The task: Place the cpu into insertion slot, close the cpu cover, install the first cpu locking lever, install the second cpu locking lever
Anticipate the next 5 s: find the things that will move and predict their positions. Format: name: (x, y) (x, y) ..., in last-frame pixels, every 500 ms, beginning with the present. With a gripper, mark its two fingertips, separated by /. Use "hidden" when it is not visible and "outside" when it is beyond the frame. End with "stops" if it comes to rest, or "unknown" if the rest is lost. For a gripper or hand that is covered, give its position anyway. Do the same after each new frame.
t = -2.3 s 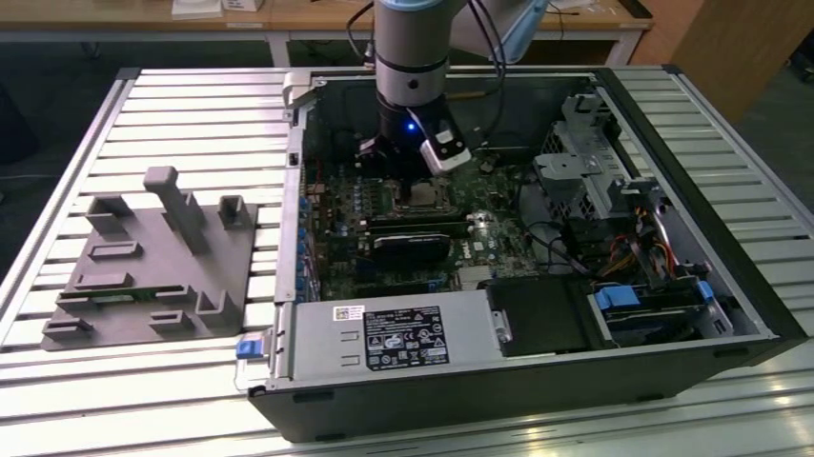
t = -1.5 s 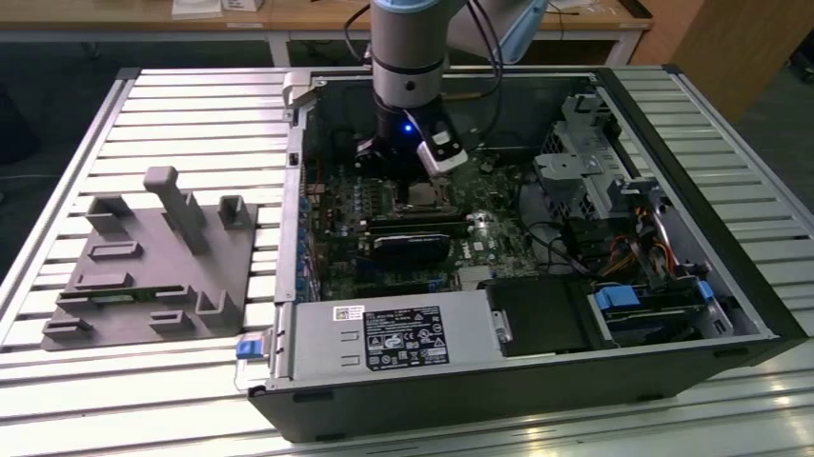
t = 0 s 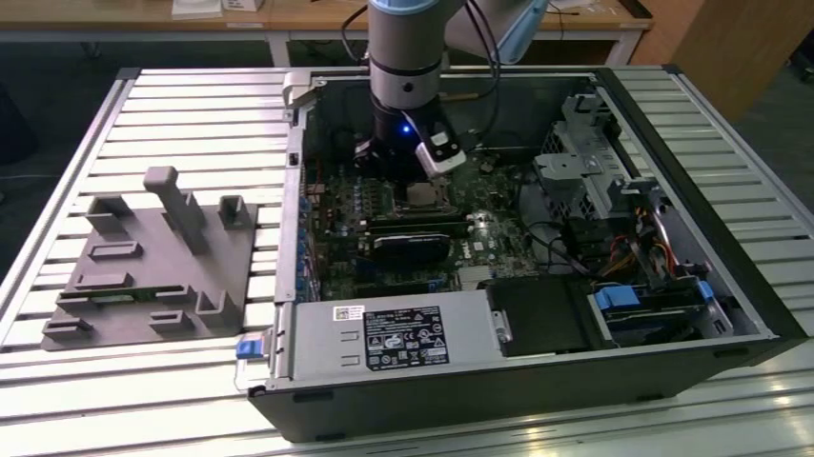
gripper: (402, 201)/(402, 201) (404, 201)/(404, 201) (404, 201)/(404, 201) (405, 200)/(404, 200) (405, 196)/(404, 196) (405, 196)/(405, 196) (412, 196)/(411, 196) (417, 195)/(417, 196) (419, 195)/(419, 195) (420, 190)/(419, 190) (420, 187)/(420, 187)

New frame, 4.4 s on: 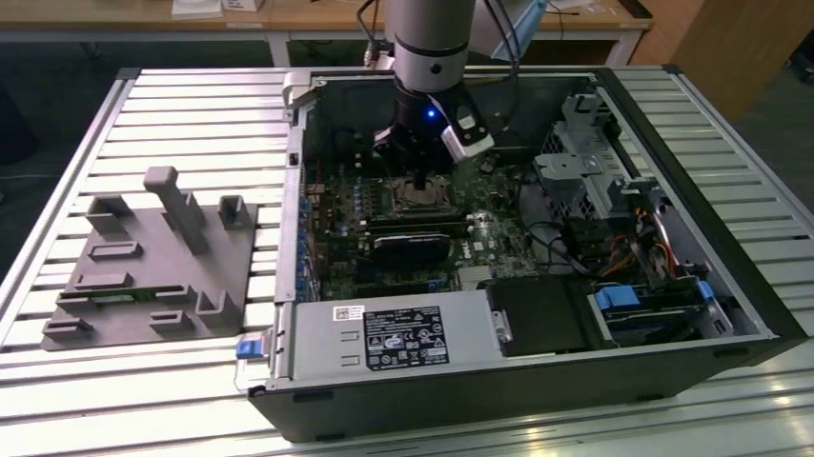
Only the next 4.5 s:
gripper: (420, 191)/(419, 191) (420, 187)/(420, 187) (420, 186)/(420, 186) (420, 186)/(420, 186) (420, 186)/(419, 186) (413, 187)/(412, 187) (405, 187)/(405, 187) (402, 187)/(402, 187) (403, 183)/(402, 183) (403, 178)/(402, 178)

